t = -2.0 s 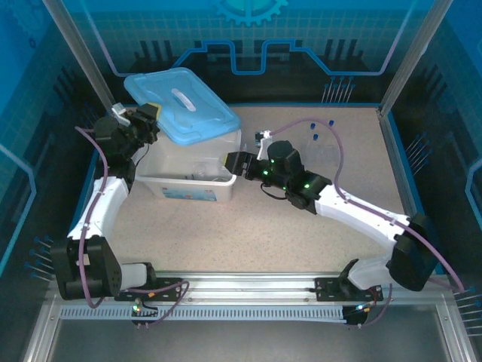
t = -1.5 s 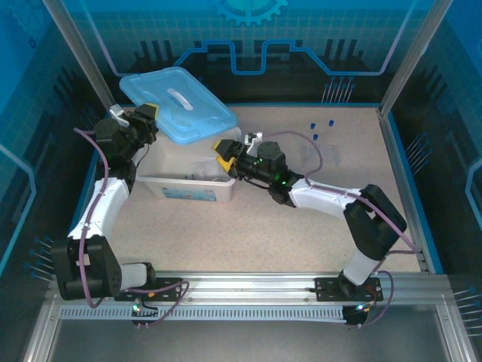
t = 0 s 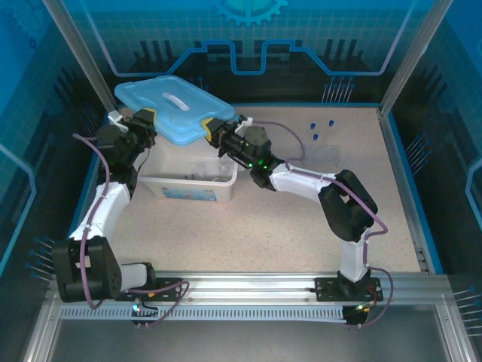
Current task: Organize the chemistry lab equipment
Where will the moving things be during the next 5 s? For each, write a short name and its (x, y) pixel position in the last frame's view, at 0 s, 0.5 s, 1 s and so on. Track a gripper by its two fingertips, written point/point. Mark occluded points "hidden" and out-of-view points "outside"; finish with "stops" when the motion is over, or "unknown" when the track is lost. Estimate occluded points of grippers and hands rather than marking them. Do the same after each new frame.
blue plastic lid: (175, 108) (177, 110) (187, 104) (197, 97) (194, 113) (190, 128) (187, 144) stops
robot's left gripper: (155, 113)/(155, 110) (163, 126)/(162, 117) (162, 141)/(166, 124) (122, 134)/(133, 116) (119, 149)/(131, 132) (114, 153)/(124, 135) (122, 160)/(132, 143) (130, 169)/(141, 152) (132, 171)/(144, 155) stops
robot's right gripper: (203, 123)/(203, 125) (204, 120)/(204, 122) (217, 107)/(217, 109) (229, 101)/(229, 102) (234, 119)/(234, 121) (229, 131)/(229, 133) (227, 139)/(227, 140) (226, 141)/(226, 143) (226, 141)/(226, 143) (225, 142)/(225, 143) (227, 145)/(227, 147)

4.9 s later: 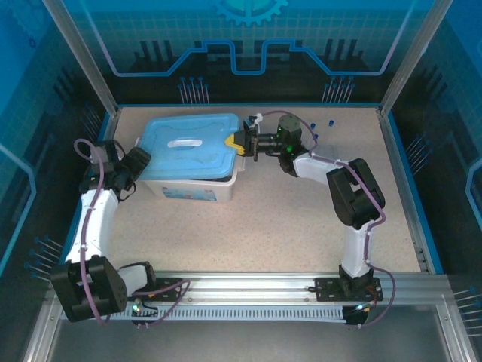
blue plastic lid: (188, 147) (190, 149) (192, 150) (200, 152) (213, 154) stops
white plastic storage box: (189, 162) (191, 162) (192, 162) (200, 162) (214, 164) stops
robot's left gripper: (133, 174)/(145, 157) (136, 174)/(148, 158) (137, 174)/(150, 158) (147, 174)/(161, 159) (165, 179)/(179, 166) (150, 183)/(166, 166) (150, 177)/(166, 159) (153, 170)/(166, 153) (157, 166)/(167, 153) (158, 163)/(166, 154) (161, 161)/(168, 152)
robot's right gripper: (226, 143)/(226, 145) (228, 146)/(229, 152) (239, 149)/(244, 157) (241, 149)/(247, 155) (254, 147)/(266, 151) (268, 151)/(281, 156) (268, 153)/(280, 159) (265, 154)/(277, 161) (263, 152)/(273, 160) (263, 153)/(270, 158) (262, 153)/(269, 156)

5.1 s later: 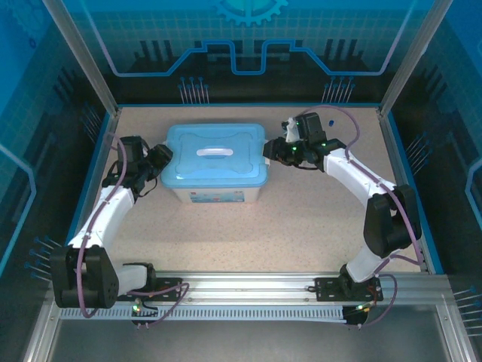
blue plastic lid: (215, 155) (215, 155) (216, 150) (221, 143) (232, 130) (235, 123) stops
white plastic storage box: (216, 165) (215, 165) (217, 161) (222, 153) (232, 141) (235, 135) stops
robot's left gripper: (161, 161)/(169, 152) (161, 161)/(170, 152) (163, 155)/(173, 147) (170, 146)/(180, 138) (183, 132)/(195, 124) (187, 128)/(200, 119) (186, 131)/(201, 118) (184, 137)/(201, 123) (163, 142)/(183, 128) (161, 167)/(186, 162) (160, 171)/(186, 170)
robot's right gripper: (262, 153)/(269, 156) (260, 154)/(267, 156) (259, 152)/(267, 154) (262, 145)/(271, 146) (272, 131)/(281, 134) (274, 121)/(282, 124) (270, 120)/(282, 125) (275, 118)/(289, 124) (295, 130)/(315, 132) (315, 168)/(337, 169) (314, 174)/(342, 172)

